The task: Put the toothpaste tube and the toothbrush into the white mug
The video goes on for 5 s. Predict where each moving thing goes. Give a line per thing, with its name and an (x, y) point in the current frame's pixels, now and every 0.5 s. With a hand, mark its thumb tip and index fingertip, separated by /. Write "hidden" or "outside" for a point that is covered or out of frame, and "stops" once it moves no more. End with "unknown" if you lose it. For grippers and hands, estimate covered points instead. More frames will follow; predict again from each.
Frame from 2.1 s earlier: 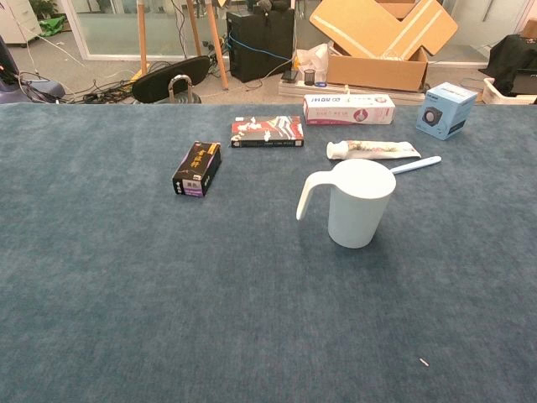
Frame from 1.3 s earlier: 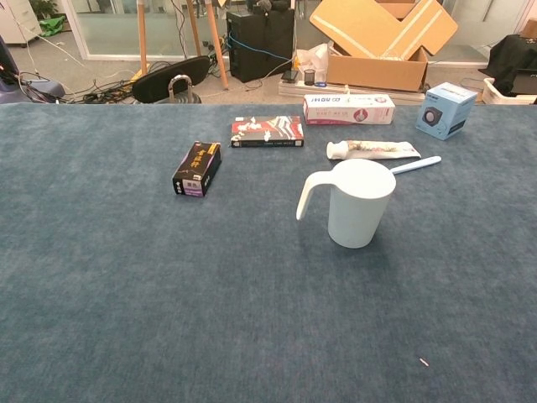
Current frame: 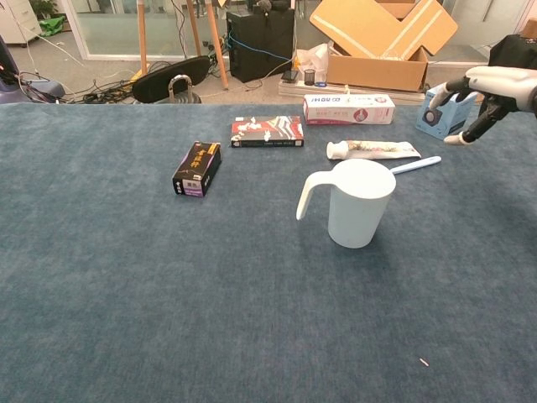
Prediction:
floral toothpaste tube: (372, 150) (372, 150) (372, 150) (372, 150) (372, 151) (373, 154) (379, 160) (399, 176) (429, 202) (432, 210) (432, 210)
light blue toothbrush: (400, 170) (400, 170) (400, 170) (400, 170) (400, 170) (400, 170) (403, 171) (418, 186) (440, 213) (446, 220) (446, 220)
robot hand: (446, 140)/(430, 107) (408, 138)/(390, 126) (396, 124)/(366, 121) (388, 124)/(356, 122) (384, 130)/(354, 130) (384, 133)/(355, 133) (391, 137)/(359, 137) (402, 135)/(369, 140) (413, 128)/(380, 139) (413, 124)/(382, 126) (406, 136)/(381, 122)

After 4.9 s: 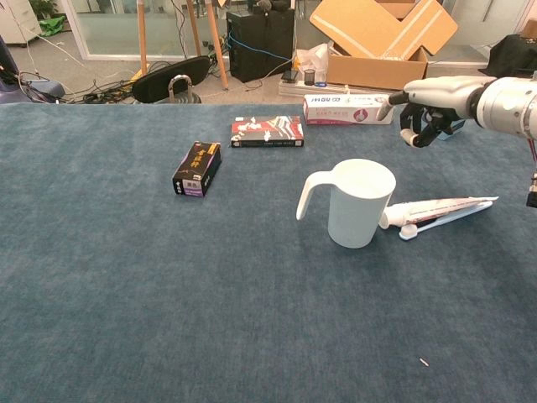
floral toothpaste tube: (432, 210) (432, 210) (432, 210) (432, 210) (432, 210) (432, 210) (432, 210) (433, 211) (432, 210) (435, 204) (441, 190)
robot hand: (404, 133)/(378, 118) (421, 154)/(394, 147) (439, 205)/(397, 170) (429, 215)/(395, 184) (422, 219)/(395, 195) (421, 221)/(396, 199) (429, 222)/(403, 199) (429, 227)/(405, 203) (419, 227)/(400, 205) (417, 219)/(402, 196) (425, 200)/(412, 176)

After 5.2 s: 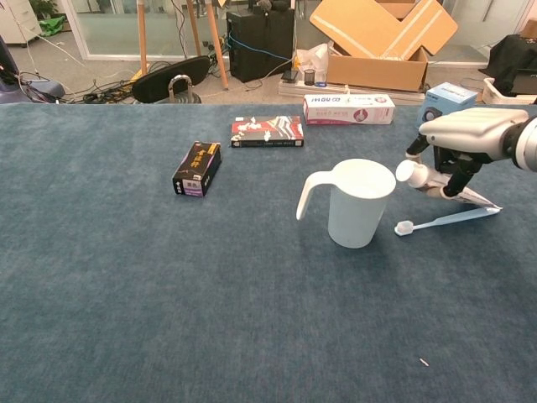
floral toothpaste tube: (443, 184) (448, 165) (443, 141) (419, 95) (376, 67) (347, 72) (342, 87) (351, 107) (353, 131) (356, 160) (359, 180)
white mug: (356, 202) (356, 202) (356, 202) (356, 202) (356, 202) (356, 202) (356, 202) (356, 202) (356, 202) (361, 204) (368, 207)
robot hand: (428, 192)/(416, 168) (436, 167)/(425, 140) (431, 142)/(422, 112) (408, 94)/(402, 61) (366, 63)/(359, 32) (337, 66)/(328, 37) (332, 83)/(323, 52) (342, 105)/(331, 74) (345, 130)/(333, 103) (350, 160)/(336, 139) (354, 182)/(338, 161)

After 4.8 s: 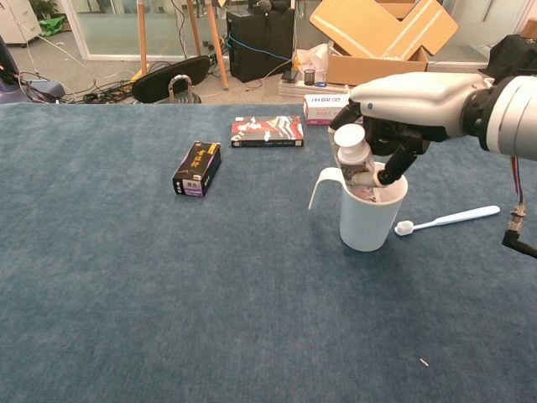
floral toothpaste tube: (358, 176) (359, 186) (371, 189) stops
black stool: (172, 86) (172, 86) (172, 86) (172, 86) (166, 86) (136, 90) (72, 82) (38, 74) (34, 70) stops
robot hand: (353, 178)/(338, 157) (354, 189)/(339, 168) (368, 194)/(353, 175) (378, 196)/(356, 174) (386, 191)/(343, 146) (422, 147)/(377, 97) (504, 166)/(464, 129) (530, 216)/(498, 186) (499, 229)/(477, 205) (463, 225)/(451, 208) (447, 224)/(437, 210)
human hand on the left: outside outside outside outside (109, 66)/(111, 76) (102, 76)/(98, 80) (63, 63)/(48, 65) (42, 49)/(25, 50) (39, 36)/(25, 39) (73, 31)/(66, 33) (155, 37)/(151, 41)

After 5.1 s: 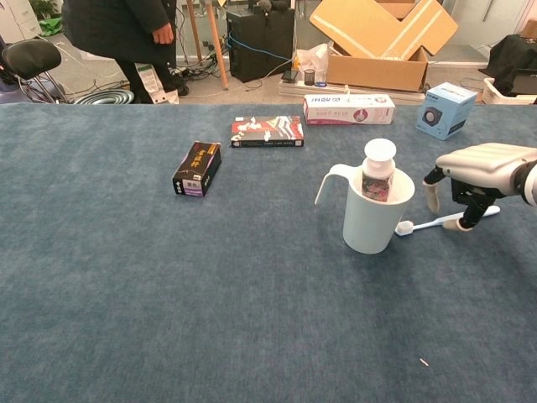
light blue toothbrush: (447, 220) (447, 220) (447, 220) (452, 222) (482, 207) (482, 146) (455, 90) (413, 70) (396, 91) (387, 123) (380, 159)
robot hand: (444, 224)/(435, 211) (442, 227)/(435, 214) (442, 228)/(435, 217) (442, 228)/(441, 220) (468, 214)/(471, 204) (472, 152)/(476, 139) (446, 94)/(453, 79) (404, 67)/(415, 51) (387, 91)/(398, 76) (379, 123)/(388, 110) (381, 141)/(381, 121)

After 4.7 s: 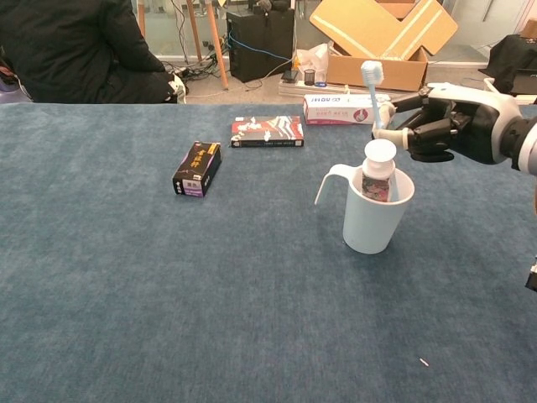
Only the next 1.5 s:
light blue toothbrush: (383, 136) (378, 175) (365, 179) (354, 183)
robot hand: (374, 134)/(383, 122) (386, 146)/(379, 120) (446, 148)/(428, 114) (494, 150)/(467, 108)

